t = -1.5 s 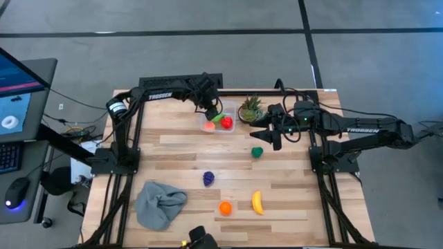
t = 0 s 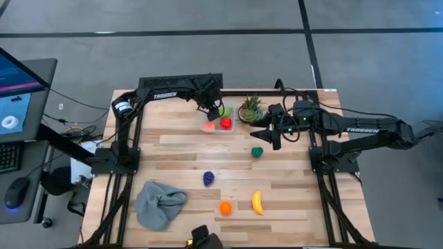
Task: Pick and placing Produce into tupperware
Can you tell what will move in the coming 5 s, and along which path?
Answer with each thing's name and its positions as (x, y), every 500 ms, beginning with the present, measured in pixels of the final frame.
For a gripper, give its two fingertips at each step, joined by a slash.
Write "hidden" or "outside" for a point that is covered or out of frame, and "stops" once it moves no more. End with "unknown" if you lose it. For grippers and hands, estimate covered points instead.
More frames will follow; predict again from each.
robot's left gripper: (215, 104)/(218, 113) (217, 109)/(221, 118) (219, 115)/(222, 122) (218, 107)/(221, 116) (216, 107)/(219, 116) (213, 118)/(214, 129) (203, 117)/(204, 130) (190, 123)/(192, 136) (181, 122)/(185, 134) stops
robot's right gripper: (250, 134)/(251, 124) (250, 134)/(251, 125) (250, 137)/(250, 127) (250, 137)/(250, 127) (251, 138)/(250, 128) (252, 149)/(252, 139) (263, 146)/(268, 135) (267, 149)/(271, 137) (265, 157)/(264, 144) (261, 156)/(260, 143) (259, 154)/(258, 141)

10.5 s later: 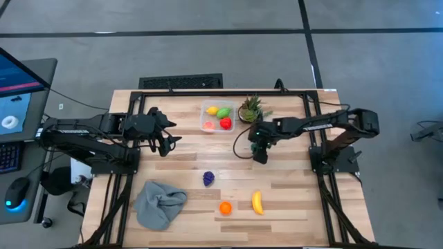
dark green round toy produce: (256, 147) (253, 140) (247, 132) (242, 126) (236, 123) (228, 122) (222, 119) (221, 112) (222, 107) stops
robot's right gripper: (253, 154)/(255, 144) (249, 147)/(252, 138) (241, 139)/(244, 129) (236, 132)/(238, 123) (231, 126)/(234, 116) (221, 127)/(224, 119) (217, 125)/(222, 118) (214, 116)/(220, 110) (214, 111)/(221, 104) (216, 110)/(222, 102) (213, 112)/(219, 104)

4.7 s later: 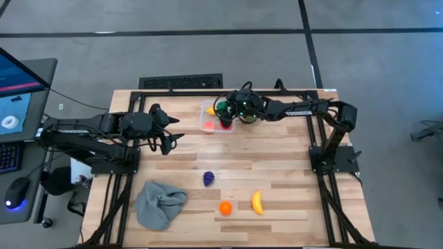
dark green round toy produce: (223, 107) (220, 108) (217, 109) (215, 110) (217, 112) (216, 113) (215, 114) (215, 115) stops
robot's right gripper: (216, 110)/(222, 102) (209, 111)/(214, 103) (209, 114)/(215, 106) (210, 115)/(216, 107) (212, 118)/(217, 109) (211, 118)/(216, 110) (211, 119)/(216, 110) (210, 121)/(215, 110) (210, 125)/(215, 113) (213, 119)/(217, 106) (218, 119)/(221, 104)

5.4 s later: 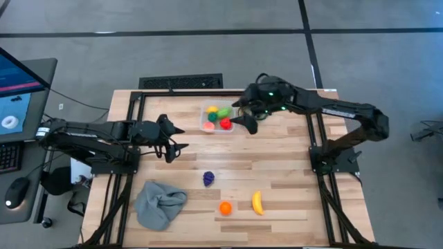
robot's left gripper: (186, 132)/(189, 144) (185, 132)/(189, 144) (187, 132)/(191, 143) (198, 148)/(201, 159) (198, 162)/(198, 175) (200, 170)/(205, 179) (201, 170)/(209, 176) (203, 173)/(211, 178) (203, 170)/(211, 175) (202, 164)/(212, 169) (201, 168)/(213, 177)
robot's right gripper: (230, 121)/(233, 106) (250, 124)/(252, 110) (267, 133)/(268, 119) (273, 156)/(273, 143) (282, 169)/(283, 157) (281, 174)/(281, 162) (282, 177)/(282, 164) (282, 174)/(283, 162) (281, 176)/(281, 163) (288, 188)/(284, 172) (289, 190)/(286, 174)

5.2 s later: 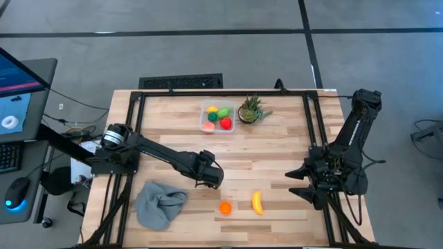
robot's left gripper: (200, 168)/(213, 176) (202, 169)/(215, 177) (202, 174)/(214, 182) (200, 170)/(213, 179) (197, 175)/(210, 183) (196, 180)/(210, 186) (196, 179)/(210, 185) (197, 179)/(211, 185) (196, 180)/(210, 186) (199, 179)/(212, 186) (200, 183)/(214, 189)

